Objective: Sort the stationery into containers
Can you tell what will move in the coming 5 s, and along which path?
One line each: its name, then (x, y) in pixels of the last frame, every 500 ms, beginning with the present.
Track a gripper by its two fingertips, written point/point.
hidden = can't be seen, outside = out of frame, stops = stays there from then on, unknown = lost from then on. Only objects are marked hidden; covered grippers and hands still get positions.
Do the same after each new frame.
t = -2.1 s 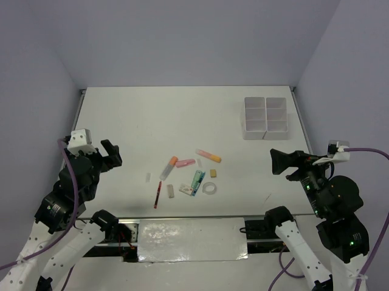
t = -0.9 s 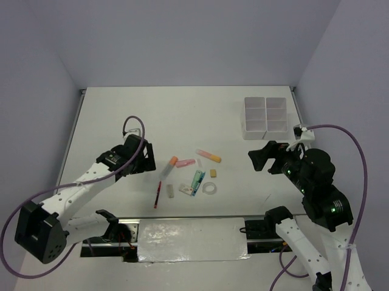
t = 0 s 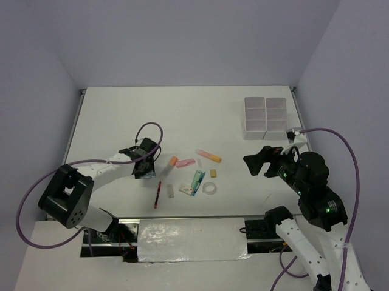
robot's left gripper: (143, 177)/(151, 176) (146, 174)/(151, 173) (143, 174)/(152, 174) (144, 175)/(152, 175) (145, 176)/(153, 175) (147, 176)/(151, 175) (148, 179)/(152, 179) (110, 144)/(114, 142) (75, 155)/(78, 152) (84, 153)/(88, 150) (84, 153)/(88, 150)
robot's right gripper: (244, 156)/(263, 154) (244, 156)/(263, 154) (244, 156)/(263, 154) (244, 156)/(263, 153) (244, 155)/(263, 153) (244, 155)/(262, 152) (237, 156)/(254, 154) (175, 184)/(194, 178) (147, 188)/(162, 186) (155, 193)/(161, 192) (156, 194)/(156, 194)

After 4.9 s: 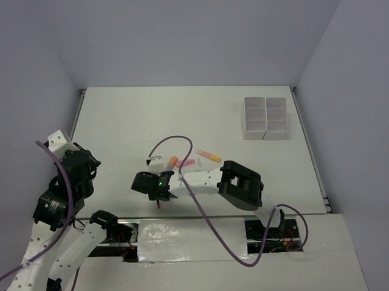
red pen: (156, 195) (154, 193) (155, 191) (153, 183) (150, 180) (149, 180) (149, 178) (149, 178) (148, 176) (149, 174) (149, 172)
clear pen cap: hidden (122, 151) (136, 149) (138, 150) (138, 151) (138, 151) (138, 151) (137, 152) (138, 153) (141, 153) (143, 152)
robot's left gripper: (84, 153)/(88, 150) (118, 147)/(121, 146) (136, 143)/(137, 144) (136, 145)/(136, 146) (136, 145)/(136, 146) (136, 145)/(136, 145) (136, 145)/(136, 146) (136, 147)/(136, 148) (137, 148)/(137, 149) (139, 150)/(140, 150) (142, 149)/(142, 149)
robot's right gripper: (156, 193)/(156, 193) (153, 191)/(153, 191) (154, 188)/(154, 188) (152, 179)/(152, 179) (149, 177)/(149, 177) (149, 177)/(149, 177) (149, 175)/(149, 175) (149, 175)/(149, 175) (147, 172)/(147, 172) (147, 170)/(147, 170) (149, 168)/(149, 168)

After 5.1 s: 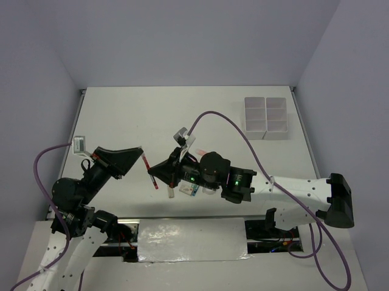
red pen: (150, 172) (147, 170) (145, 170) (144, 168) (143, 162) (142, 155) (186, 121) (239, 100) (252, 93) stops
clear pen cap: (143, 152) (140, 151) (137, 152) (136, 150) (135, 144) (133, 138) (183, 104) (240, 83) (254, 77) stops
robot's left gripper: (142, 149)/(142, 149) (140, 148)/(140, 149) (137, 149)/(138, 149) (136, 147)/(136, 148) (136, 147)/(137, 148) (132, 147)/(138, 150) (102, 136)/(117, 140) (108, 159)/(128, 160) stops
robot's right gripper: (149, 168)/(149, 168) (147, 167)/(147, 167) (145, 166)/(145, 166) (143, 164)/(143, 164) (145, 163)/(145, 163) (143, 159)/(143, 159) (163, 134)/(163, 134) (249, 89)/(249, 89) (252, 88)/(252, 88) (255, 90)/(255, 90) (256, 91)/(256, 91)

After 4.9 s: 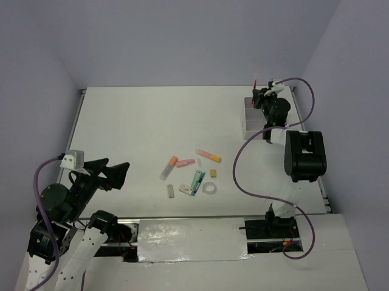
clear pen cap: (256, 77) (257, 81) (256, 86) hidden hidden hidden hidden hidden hidden hidden hidden
robot's left gripper: (108, 159)/(128, 162) (108, 158)/(128, 162) (108, 158)/(127, 162) (107, 159)/(126, 163) (109, 156)/(130, 156) (137, 158)/(153, 159) (137, 156)/(155, 160) (138, 157)/(155, 163) stops
robot's right gripper: (255, 90)/(255, 90) (256, 93)/(256, 93) (255, 93)/(258, 93) (252, 98)/(261, 98) (215, 87)/(235, 86) (212, 139)/(231, 139) (200, 161)/(212, 158) (194, 165)/(202, 162) (194, 166)/(201, 163) (194, 164)/(201, 162) (198, 162)/(199, 162)

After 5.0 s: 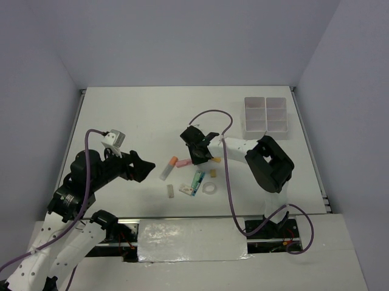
clear pen cap: (199, 162) hidden (233, 140) (249, 144) (249, 145) (247, 146) (246, 147) stops
robot's left gripper: (138, 157)/(155, 164) (139, 157)/(156, 163) (184, 179)/(201, 190) (195, 183)/(207, 191) (196, 187)/(205, 193) (194, 187)/(204, 193) (193, 188)/(203, 193) (192, 187)/(202, 193) (192, 187)/(202, 193) (194, 189)/(201, 193) (197, 191)/(198, 191)
robot's right gripper: (198, 162)/(199, 162) (203, 146)/(205, 146) (235, 141)/(237, 141) (248, 146)/(250, 146) (248, 147)/(250, 147) (247, 149)/(249, 149) stops

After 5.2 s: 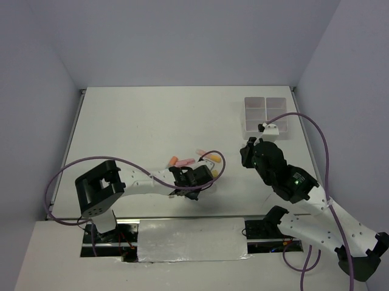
clear pen cap: (243, 147) (236, 144) (228, 142) (220, 145) (214, 148) (212, 149) (212, 149) (208, 150) (205, 152) (201, 153) (199, 152)
robot's left gripper: (193, 193)/(194, 193) (198, 181)/(199, 182) (202, 185)/(203, 186) (203, 183)/(203, 183) (203, 183)/(203, 184) (203, 183)/(203, 184) (202, 183)/(203, 183) (200, 181)/(201, 182) (199, 181)/(200, 182) (194, 178)/(195, 179) (193, 177)/(194, 178)
robot's right gripper: (243, 150)/(244, 150) (235, 145)/(237, 145) (227, 142)/(228, 142) (218, 145)/(218, 145) (212, 148)/(212, 148) (211, 148)/(212, 148) (210, 148)/(211, 148) (208, 150)/(209, 150) (203, 153)/(204, 153) (202, 152)/(203, 152) (198, 153)/(198, 152)

